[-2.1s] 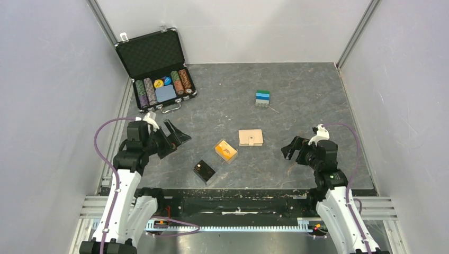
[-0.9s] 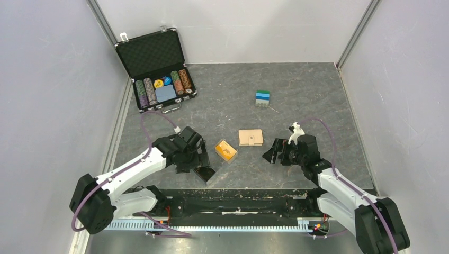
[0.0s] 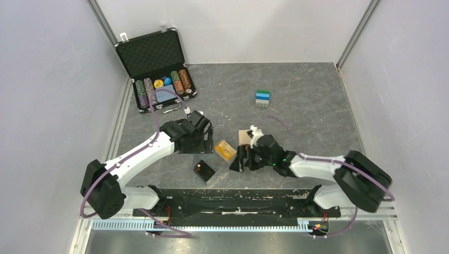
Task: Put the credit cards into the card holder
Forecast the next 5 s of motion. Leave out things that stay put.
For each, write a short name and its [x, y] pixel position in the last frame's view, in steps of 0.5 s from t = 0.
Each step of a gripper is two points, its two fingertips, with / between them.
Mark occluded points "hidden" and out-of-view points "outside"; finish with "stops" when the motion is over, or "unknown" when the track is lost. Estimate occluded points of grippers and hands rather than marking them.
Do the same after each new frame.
tan card holder: [250, 138] [250, 138] hidden [250, 138] [251, 139] [253, 141] [254, 141] [253, 142] [253, 146] [253, 152] [257, 162]
orange credit cards: [226, 151] [213, 145] [213, 145] [213, 145] [213, 145] [213, 145] [212, 146] [212, 146] [212, 146] [212, 146] hidden
black credit cards: [204, 171] [193, 165] stops
clear plastic card tray: [215, 161] [204, 156] stops
robot's left gripper: [191, 151]/[211, 151] [188, 147]/[208, 145] [197, 145]/[216, 145] [223, 135]/[239, 136] [241, 125]/[255, 127] [240, 149]/[251, 150] [237, 153]/[250, 154] [242, 138]/[253, 139] [243, 147]/[250, 148] [244, 154]/[250, 153] [244, 165]/[253, 164]
robot's right gripper: [231, 167]/[244, 164] [205, 158]/[220, 154] [232, 147]/[247, 144] [256, 150]/[270, 152] [253, 149]/[264, 153] [256, 146]/[265, 151] [259, 148]/[267, 152] [257, 146]/[264, 150] [258, 148]/[259, 149] [261, 155]/[261, 155] [265, 165]/[265, 165]

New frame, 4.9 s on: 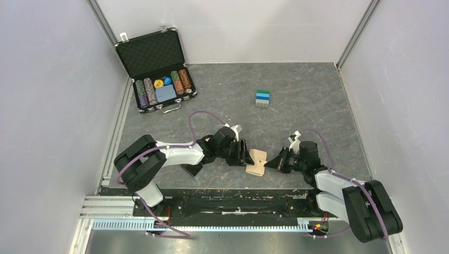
tan card holder: [257, 162] [257, 163] [257, 166] [247, 168] [238, 169] [237, 170] [238, 171] [239, 171] [239, 171] [239, 170] [245, 151]
robot's left gripper: [246, 164]/[254, 163] [252, 169]/[258, 168] [257, 171]/[257, 171] [247, 173]/[247, 173] [235, 176]/[235, 176] [233, 176]/[233, 176] [238, 177]/[238, 177] [238, 178]/[238, 178] [239, 177]/[239, 177] [239, 177]/[239, 177] [220, 168]/[238, 168]
robot's right gripper: [265, 165]/[265, 165] [266, 167]/[266, 167] [264, 162]/[271, 164] [256, 161]/[270, 161] [241, 169]/[252, 166] [238, 169]/[245, 167] [253, 165]/[258, 164] [249, 158]/[260, 156] [250, 169]/[256, 168] [250, 169]/[250, 169] [249, 147]/[249, 147]

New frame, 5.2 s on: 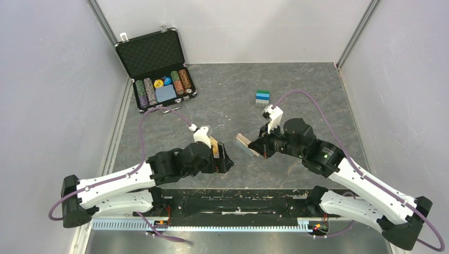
tan card holder: [246, 145] [240, 170] [241, 171] [243, 173] [243, 177] [244, 173] [245, 168] [246, 161] stops
robot's left gripper: [215, 162]/[233, 162] [222, 157]/[237, 167] [234, 160]/[243, 174] [240, 167]/[240, 167] [238, 172]/[238, 172] [240, 178]/[240, 178] [233, 162]/[238, 166] [224, 166]/[234, 168] [233, 166]/[241, 168] [235, 161]/[244, 164] [242, 159]/[248, 163]
robot's right gripper: [249, 144]/[249, 144] [246, 156]/[246, 156] [244, 158]/[244, 158] [243, 155]/[244, 154] [246, 166]/[250, 148] [247, 175]/[247, 168] [245, 161]/[245, 161] [249, 151]/[249, 151] [248, 151]/[248, 151] [248, 153]/[248, 153] [247, 155]/[247, 155]

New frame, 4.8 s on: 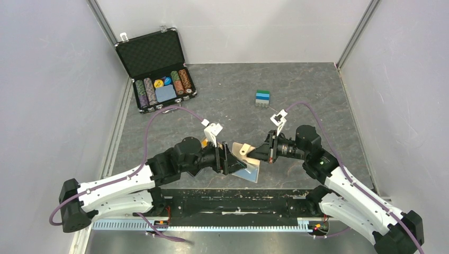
tan card holder: [246, 163] [243, 164] [246, 164] [245, 168] [240, 171] [235, 179] [235, 184] [239, 187] [240, 187] [239, 176] [252, 161]
robot's left gripper: [238, 160]/[246, 165] [248, 162]/[251, 165] [235, 156]/[246, 163] [239, 160]/[246, 167] [241, 165]/[241, 165] [235, 173]/[235, 173] [241, 178]/[241, 178] [242, 179]/[242, 179] [243, 179]/[243, 179] [231, 167]/[244, 173] [216, 154]/[229, 157]
robot's right gripper: [248, 154]/[248, 154] [246, 154]/[246, 154] [246, 156]/[246, 156] [247, 160]/[247, 160] [246, 160]/[247, 159] [248, 161]/[257, 154] [250, 171]/[256, 160] [249, 184]/[250, 172] [249, 181]/[249, 176] [247, 171]/[247, 171] [260, 150]/[260, 150]

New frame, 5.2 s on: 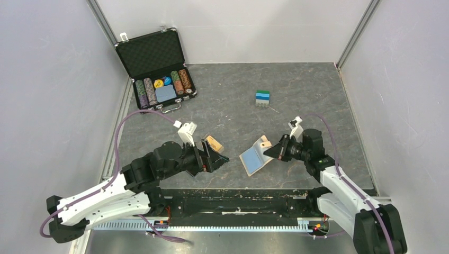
orange credit cards: [212, 146] [212, 146] hidden [212, 146] [212, 146] [217, 149] [222, 152] stops
black credit cards: [192, 166] [192, 166] [192, 166] [192, 166] [192, 166] [195, 168] [199, 171] [199, 172] [195, 168] [192, 162] [192, 162]
clear plastic card tray: [202, 156] [202, 156] [202, 156] [202, 156] [202, 157] [207, 159] [211, 162] [213, 164] [209, 162] [207, 159] [207, 159]
robot's left gripper: [215, 156]/[228, 158] [217, 159]/[235, 160] [215, 163]/[234, 167] [204, 161]/[223, 159] [197, 157]/[214, 154] [196, 158]/[213, 156] [192, 162]/[208, 160] [191, 164]/[203, 162] [193, 156]/[205, 156] [195, 150]/[208, 151] [204, 161]/[215, 159]
robot's right gripper: [264, 152]/[264, 152] [270, 160]/[274, 162] [280, 141]/[297, 144] [260, 150]/[275, 149] [218, 132]/[229, 127] [220, 142]/[222, 140] [231, 150]/[232, 150] [234, 156]/[237, 155] [233, 160]/[235, 159] [230, 162]/[232, 162] [229, 159]/[234, 158]

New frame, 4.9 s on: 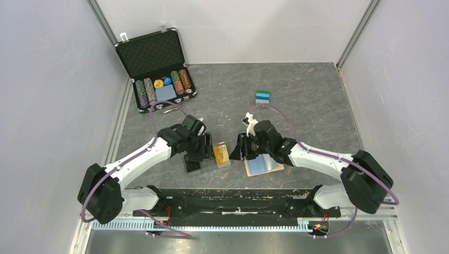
robot's left gripper: [203, 159]/[215, 158] [207, 161]/[215, 159] [203, 156]/[210, 155] [205, 153]/[211, 153] [203, 157]/[212, 157] [213, 158]/[217, 157] [214, 157]/[214, 157] [214, 156]/[216, 156] [211, 156]/[216, 156] [214, 155]/[214, 155] [215, 151]/[215, 151]
robot's right gripper: [230, 157]/[235, 156] [223, 168]/[225, 168] [226, 158]/[232, 156] [225, 163]/[229, 162] [227, 162]/[231, 161] [229, 163]/[231, 163] stops

